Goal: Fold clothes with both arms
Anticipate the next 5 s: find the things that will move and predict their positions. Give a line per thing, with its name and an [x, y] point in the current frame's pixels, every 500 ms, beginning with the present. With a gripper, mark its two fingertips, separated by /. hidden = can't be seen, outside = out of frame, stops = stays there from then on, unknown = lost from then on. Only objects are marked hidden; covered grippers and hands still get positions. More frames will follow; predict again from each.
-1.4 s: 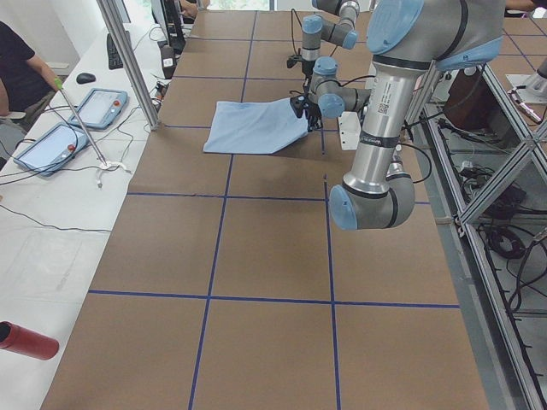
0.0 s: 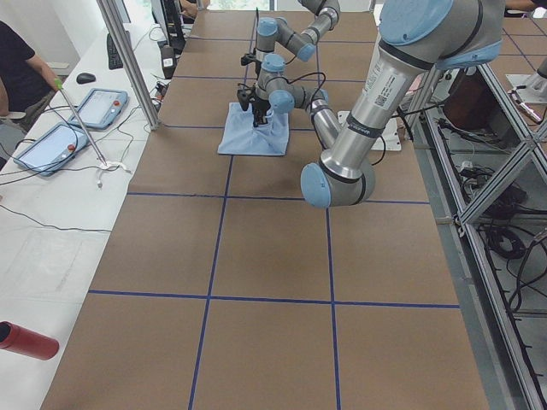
light blue cloth: [255, 129] [251, 129] [248, 128] stops
robot's left gripper: [260, 126]/[260, 125] [219, 139]/[218, 137] [209, 146]/[206, 132] [203, 155]/[202, 138] [179, 203]/[187, 183] [177, 269]/[193, 246] [201, 293]/[219, 266] [213, 298]/[228, 270] [223, 305]/[234, 275] stops
robot's right gripper: [266, 101]/[266, 101] [233, 104]/[234, 103] [217, 99]/[226, 94] [218, 90]/[227, 82] [224, 55]/[226, 45] [246, 24]/[246, 18] [266, 13]/[264, 8] [274, 12]/[274, 7] [278, 10]/[278, 4] [274, 11]/[276, 5] [271, 13]/[273, 7]

